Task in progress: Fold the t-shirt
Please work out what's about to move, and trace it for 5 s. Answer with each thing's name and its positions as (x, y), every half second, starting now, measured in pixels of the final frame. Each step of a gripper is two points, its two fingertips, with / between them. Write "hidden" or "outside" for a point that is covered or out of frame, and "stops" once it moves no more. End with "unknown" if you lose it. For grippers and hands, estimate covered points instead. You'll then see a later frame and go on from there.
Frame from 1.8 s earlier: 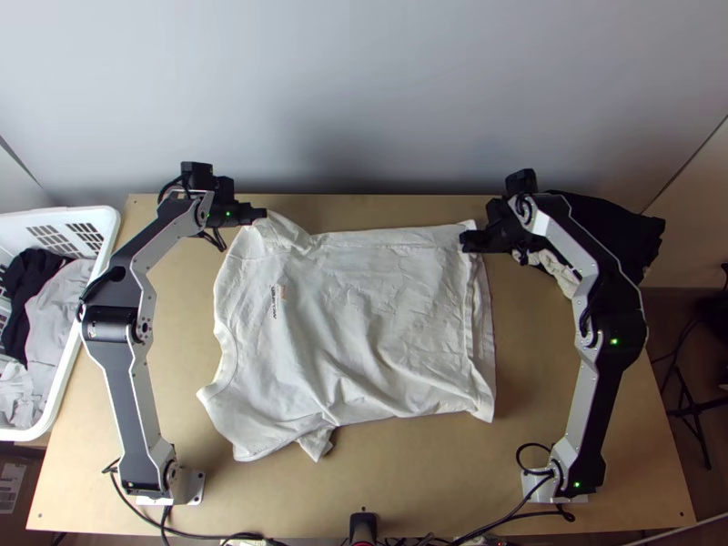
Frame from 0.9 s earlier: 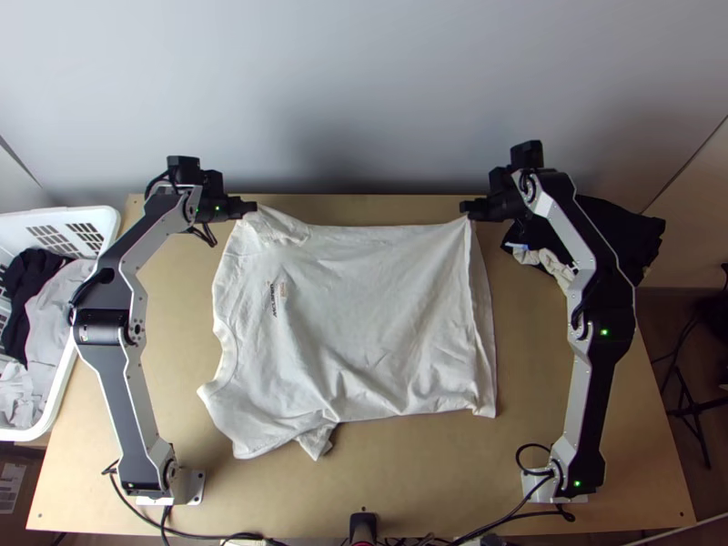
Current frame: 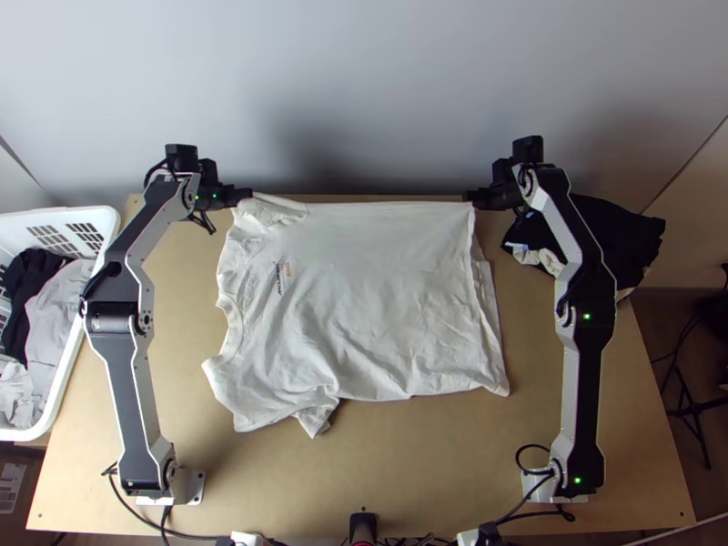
white printed t-shirt: (349, 308) (350, 307) (350, 287) (343, 252) (306, 198) (293, 218) (349, 265) (370, 291) (381, 312) (391, 333) (395, 339)
robot's left gripper: (237, 195)/(237, 195) (245, 188)/(245, 188) (234, 172)/(234, 172) (202, 113)/(202, 113) (110, 60)/(110, 60) (109, 115)/(109, 115) (267, 247)/(267, 247) (357, 342)/(357, 342) (429, 421)/(429, 421) (455, 440)/(457, 448) (442, 381)/(461, 420)
robot's right gripper: (476, 203)/(476, 203) (477, 197)/(478, 197) (482, 184)/(482, 184) (499, 138)/(500, 138) (521, 83)/(521, 83) (504, 77)/(504, 77) (501, 99)/(501, 99) (502, 149)/(502, 149) (508, 175)/(508, 175) (491, 200)/(493, 200) (482, 223)/(520, 221)

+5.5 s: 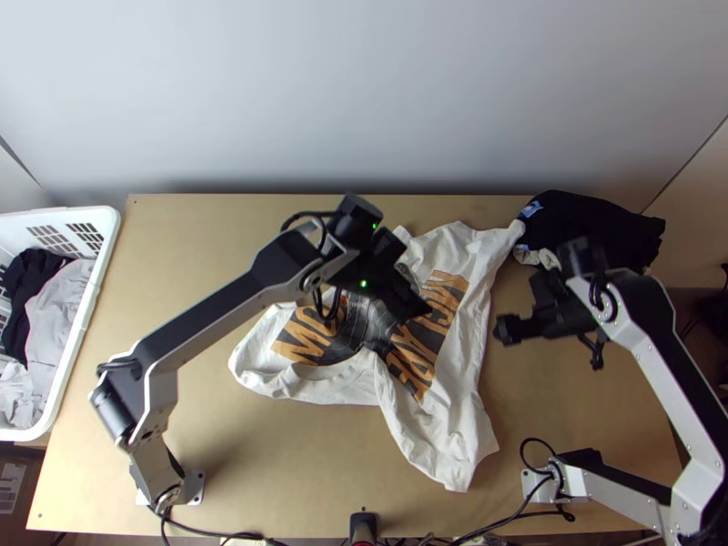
white printed t-shirt: (396, 341) (396, 341) (396, 341) (396, 341) (395, 341) (394, 340) (393, 339) (391, 337) (383, 332) (359, 323) (338, 320)
robot's left gripper: (409, 287)/(432, 314) (426, 246)/(451, 269) (415, 239)/(441, 259) (379, 217)/(405, 234) (369, 234)/(393, 250) (380, 251)/(381, 251) (374, 241)/(374, 241) (361, 230)/(361, 230) (332, 219)/(332, 219) (243, 196)/(243, 196) (151, 205)/(151, 205)
robot's right gripper: (490, 333)/(529, 326) (489, 405)/(525, 388) (482, 437)/(514, 414) (479, 442)/(510, 418) (477, 441)/(508, 417) (474, 436)/(505, 413) (473, 432)/(503, 409) (474, 446)/(501, 422) (478, 426)/(480, 425) (485, 379)/(486, 379) (482, 329)/(482, 329)

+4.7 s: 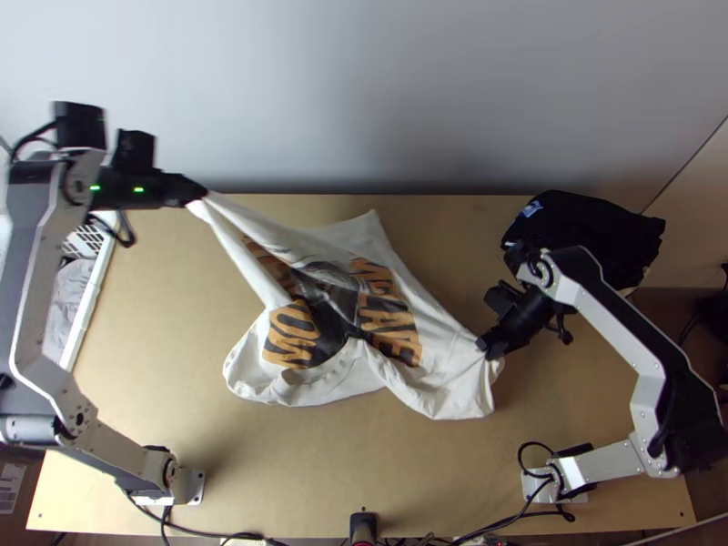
white printed t-shirt: (347, 320) (331, 321) (321, 324) (319, 328) (316, 330) (314, 331) (313, 328) (314, 321) (315, 313) (306, 289) (302, 256)
robot's left gripper: (203, 192)/(203, 192) (136, 233)/(136, 233) (189, 329)/(189, 329) (214, 364)/(229, 370) (211, 283)/(239, 292) (242, 238)/(269, 245) (278, 237)/(304, 244) (295, 247)/(307, 250) (286, 229)/(286, 229) (217, 171)/(217, 171) (73, 161)/(73, 161)
robot's right gripper: (487, 360)/(488, 360) (467, 320)/(467, 320) (440, 350)/(440, 350) (458, 355)/(458, 355) (459, 350)/(459, 350) (463, 340)/(463, 340) (472, 341)/(472, 341) (474, 342)/(474, 342) (481, 327)/(481, 327) (490, 270)/(490, 270) (526, 207)/(526, 207)

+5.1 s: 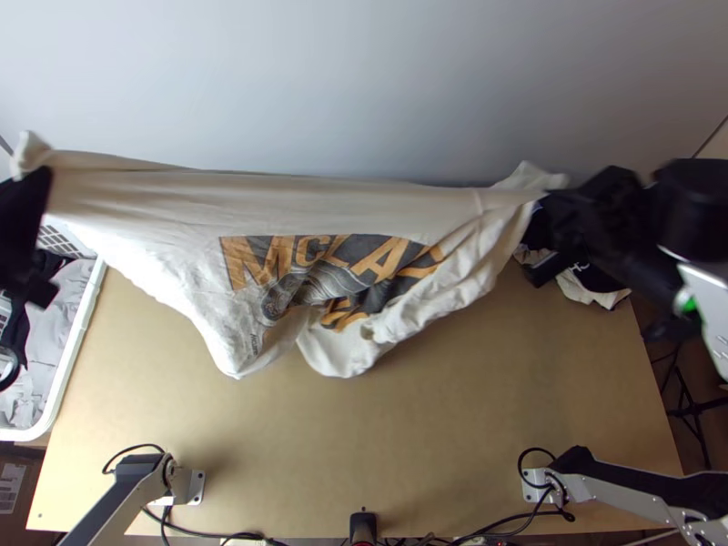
white printed t-shirt: (301, 249) (315, 276) (335, 305) (358, 349) (361, 374) (340, 351) (336, 352) (342, 369) (348, 385) (351, 390) (352, 390)
robot's left gripper: (38, 164)/(38, 164) outside outside outside outside (38, 300)/(38, 300) (122, 248)/(122, 248) (167, 270)/(167, 270) (207, 346)/(207, 346) (224, 367)/(224, 367) (223, 358)/(223, 358)
robot's right gripper: (543, 192)/(543, 192) (679, 150)/(679, 150) outside outside outside (644, 259)/(644, 259) (530, 230)/(530, 230) (521, 246)/(521, 246) (500, 345)/(500, 345) (490, 404)/(509, 383) (477, 371)/(505, 350)

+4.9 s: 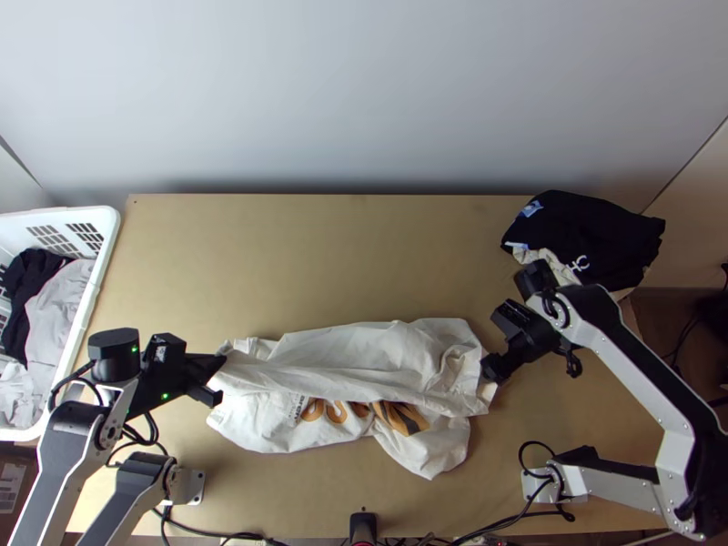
white printed t-shirt: (351, 390) (353, 389) (349, 376) (334, 335) (330, 264) (334, 216) (331, 278) (329, 325) (336, 343) (339, 340) (338, 325)
robot's left gripper: (223, 360)/(223, 360) (222, 352)/(222, 352) (208, 321)/(208, 321) (176, 223)/(176, 223) (116, 158)/(116, 158) outside outside outside (152, 256)/(152, 256) (197, 239)/(197, 239) (214, 206)/(214, 206)
robot's right gripper: (481, 377)/(510, 355) (465, 361)/(480, 350) (476, 308)/(477, 308) (489, 209)/(490, 208) (529, 131)/(531, 130) (662, 70)/(664, 69) outside outside (552, 226)/(554, 225) (485, 202)/(486, 201) (473, 180)/(474, 180)

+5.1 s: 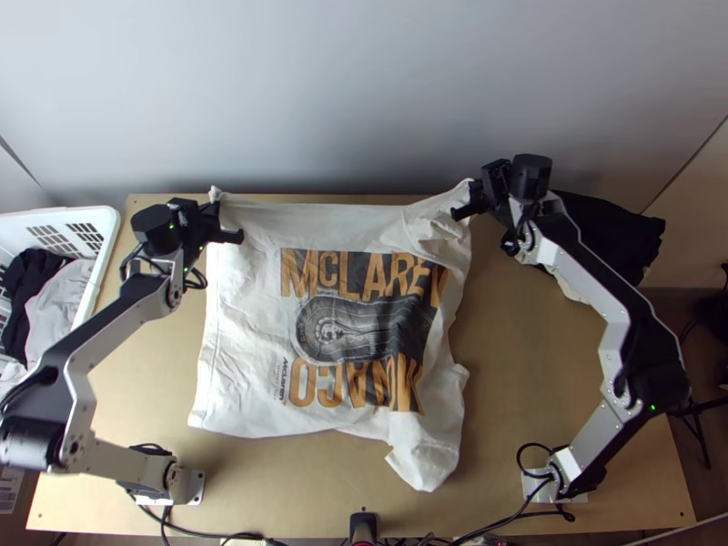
white printed t-shirt: (338, 322) (336, 310) (330, 313) (329, 315) (328, 324) (328, 342) (328, 351) stops
robot's left gripper: (216, 202)/(216, 202) (221, 194)/(221, 194) (223, 194)/(223, 194) (220, 205)/(220, 205) (210, 238)/(210, 238) (204, 283)/(204, 283) (198, 315)/(198, 315) (188, 328)/(207, 331) (176, 348)/(202, 354) (173, 367)/(207, 379) (176, 378)/(203, 389)
robot's right gripper: (471, 180)/(473, 180) (459, 183)/(460, 182) (440, 187)/(441, 187) (436, 200)/(437, 199) (436, 231)/(437, 230) (437, 288)/(438, 287) (435, 345)/(436, 344) (426, 384)/(447, 361) (435, 383)/(463, 353) stops

